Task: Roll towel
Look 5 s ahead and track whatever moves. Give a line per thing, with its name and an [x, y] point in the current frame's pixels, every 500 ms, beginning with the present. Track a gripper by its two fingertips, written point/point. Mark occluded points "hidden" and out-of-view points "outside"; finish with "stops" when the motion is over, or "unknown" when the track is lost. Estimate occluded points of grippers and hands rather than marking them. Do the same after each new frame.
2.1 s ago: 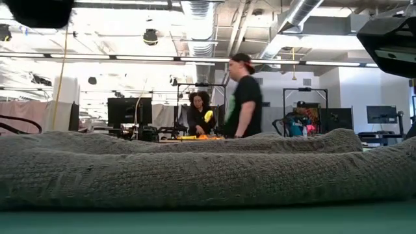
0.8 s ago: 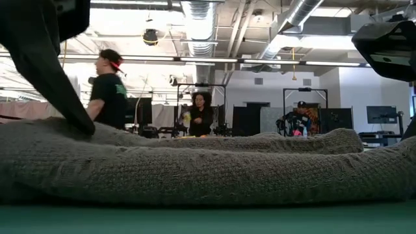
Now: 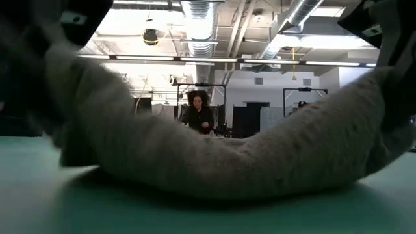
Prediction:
grey towel: [224, 142] [221, 121] [224, 130] [226, 121] [235, 132] [234, 149] [219, 146] [207, 139] [205, 144] [182, 139] [182, 139]
robot's left gripper: [95, 109]/[93, 110] [100, 109]/[98, 110] [110, 116]/[108, 116] [126, 110]/[126, 109] [138, 109]/[137, 108] [124, 172]/[124, 171] [122, 182]/[122, 181] [114, 184]/[114, 182] [121, 161]/[121, 159] [54, 136]/[36, 112] outside
robot's right gripper: [372, 124]/[367, 123] [344, 102]/[342, 102] [373, 106]/[371, 107] [356, 93]/[355, 93] [369, 116]/[367, 116] [367, 164]/[366, 164] [318, 144]/[318, 146] [288, 117]/[287, 119] [311, 163]/[309, 164] [297, 169]/[296, 170] [291, 168]/[290, 170]

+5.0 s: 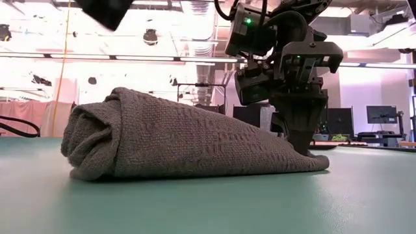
grey towel: [182, 139] [171, 139] [164, 149] [152, 153] [139, 154] [126, 156] [124, 156] [124, 156] [124, 158] [124, 161] [116, 164]
robot's left gripper: outside [184, 61]/[184, 61] [172, 144]/[172, 144] [136, 179]/[136, 179] [117, 185]/[117, 185] [0, 225]/[0, 225] outside outside outside outside outside
robot's right gripper: [291, 168]/[290, 170] [283, 167]/[282, 169] [278, 166]/[277, 167] [258, 72]/[253, 76] [273, 89]/[252, 88] [262, 138]/[233, 125] [287, 124]/[245, 92] [279, 145]/[236, 106] [277, 137]/[230, 93] [254, 160]/[208, 119] [240, 179]/[198, 138]

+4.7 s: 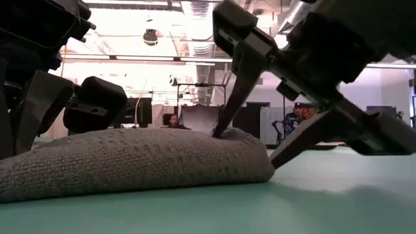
grey towel: [124, 163] [112, 165] [127, 142] [123, 140] [123, 137] [134, 136] [143, 138] [139, 136] [125, 130] [130, 133] [133, 141]
robot's left gripper: outside outside outside outside [96, 47]/[96, 47] [80, 125]/[80, 125] [102, 171]/[102, 171] [72, 179]/[72, 179] [65, 182]/[65, 182] [76, 157]/[76, 157] outside
robot's right gripper: [259, 179]/[213, 139] [227, 169]/[215, 157] [259, 113]/[254, 112] [251, 117]/[248, 119] [243, 111]/[242, 114] [250, 102]/[250, 106] [249, 116]/[249, 119] [270, 139]/[271, 142] [250, 134]/[251, 136] [242, 140]/[243, 141] [243, 141]/[244, 142]

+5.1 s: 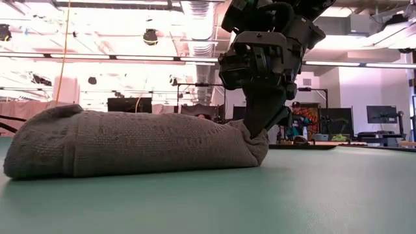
grey towel: [133, 142] [133, 142] [132, 144] [125, 143] [124, 140] [123, 140] [120, 142] [109, 142] [98, 145] [97, 153] [96, 150]
robot's left gripper: outside [146, 55]/[146, 55] [115, 116]/[115, 116] [124, 112]/[124, 112] [116, 125]/[116, 125] [98, 138]/[98, 138] [123, 114]/[123, 114] [92, 140]/[92, 140] [105, 128]/[105, 128] [100, 163]/[100, 163] [116, 149]/[116, 149]
robot's right gripper: [243, 141]/[244, 142] [243, 141]/[244, 142] [242, 139]/[243, 141] [238, 124]/[239, 126] [245, 114]/[246, 116] [239, 110]/[239, 112] [243, 108]/[243, 110] [217, 100]/[217, 102] [196, 85]/[196, 87] [187, 105]/[188, 107] [172, 128]/[172, 130]

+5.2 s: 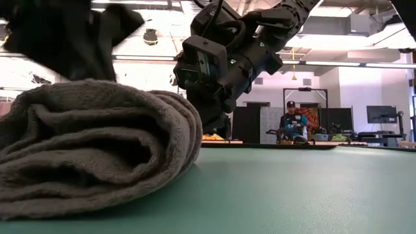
grey towel: [96, 148] [96, 148] [84, 140] [71, 135] [55, 141] [52, 141] [48, 139] [46, 136] [48, 138] [61, 139] [74, 141]
robot's left gripper: [118, 106]/[118, 106] [193, 82]/[193, 82] [152, 153]/[152, 153] [101, 173]/[101, 173] [66, 186]/[66, 186] [75, 177]/[75, 177] [122, 69]/[122, 69] outside outside [60, 137]/[60, 137] [76, 106]/[76, 106]
robot's right gripper: [173, 139]/[174, 141] [173, 138]/[174, 140] [172, 130]/[174, 135] [224, 85]/[216, 89] [160, 59]/[152, 51] [137, 93]/[131, 85] [139, 144]/[136, 137] [144, 152]/[143, 147] [140, 145]/[141, 139] [149, 93]/[146, 89] [144, 92]/[142, 87]

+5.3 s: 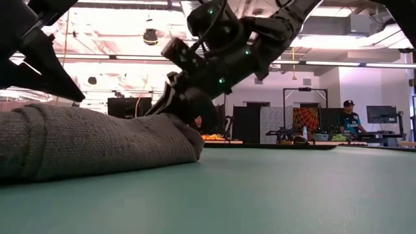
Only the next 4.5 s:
grey towel: [81, 142] [98, 140] [104, 146] [107, 146] [111, 146] [114, 146] [114, 147] [110, 148] [112, 141] [113, 135]
robot's left gripper: [82, 98]/[82, 98] [80, 93]/[80, 93] [62, 85]/[62, 85] [54, 102]/[54, 102] [77, 143]/[77, 143] [73, 156]/[73, 156] [69, 162]/[69, 162] [69, 164]/[69, 164] [62, 174]/[62, 174] [59, 177]/[59, 177]
robot's right gripper: [143, 121]/[142, 116] [192, 169]/[190, 166] [207, 183]/[213, 182] [197, 95]/[200, 96] [256, 71]/[213, 56] [261, 130]/[208, 98] [256, 181]/[221, 150] [240, 155]/[237, 152] [248, 76]/[244, 76] [230, 85]/[229, 87]

